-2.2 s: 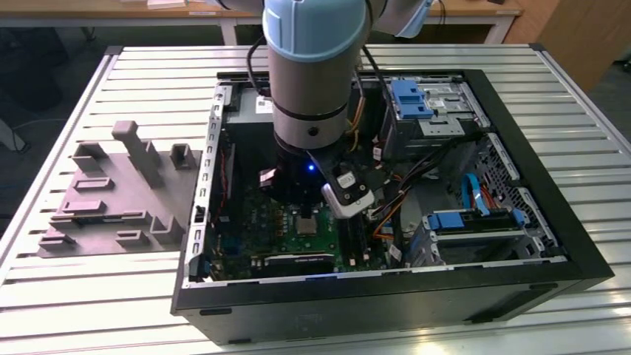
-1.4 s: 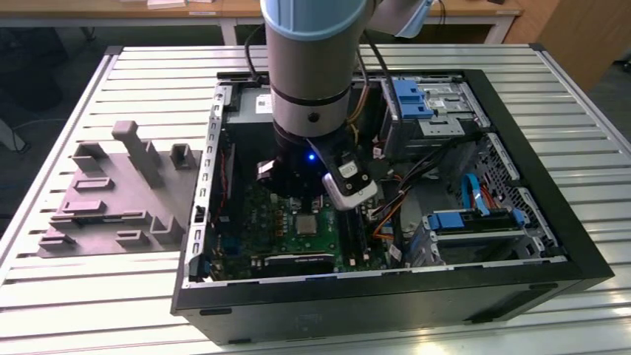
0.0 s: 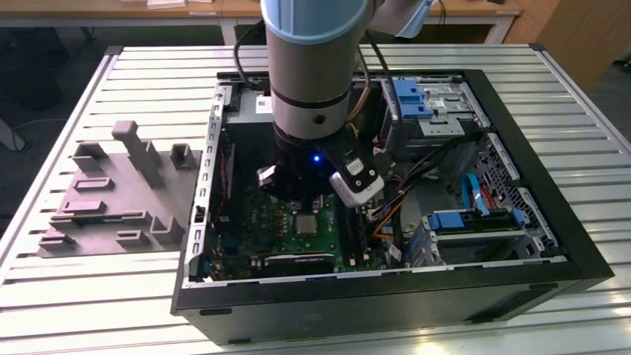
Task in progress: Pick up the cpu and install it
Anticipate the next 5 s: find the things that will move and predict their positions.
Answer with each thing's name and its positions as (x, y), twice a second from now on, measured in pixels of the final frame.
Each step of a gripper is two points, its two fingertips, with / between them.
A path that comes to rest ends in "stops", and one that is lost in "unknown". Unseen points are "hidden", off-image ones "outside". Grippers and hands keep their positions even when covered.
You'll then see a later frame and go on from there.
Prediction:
gripper: (311, 212)/(310, 213) (311, 211)/(310, 211) (311, 201)/(310, 201) (310, 196)/(310, 196) (308, 197)/(308, 198) (307, 199)/(306, 200) (307, 200)/(306, 200) (311, 199)/(311, 200) (319, 197)/(319, 197) stops

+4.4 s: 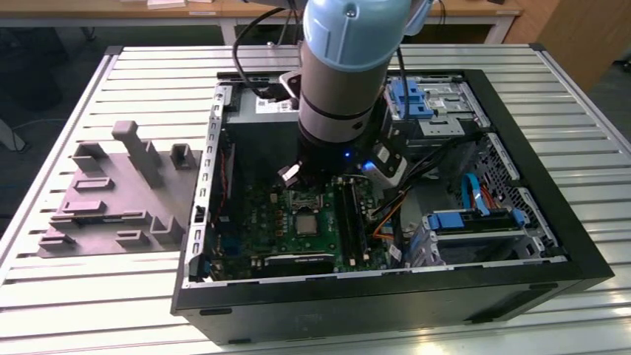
gripper: (321, 193)/(321, 193) (320, 192)/(320, 192) (319, 193)/(319, 194) (319, 194)/(319, 194) (321, 192)/(321, 192) (327, 189)/(327, 189) (329, 185)/(329, 185) (331, 180)/(330, 180) stops

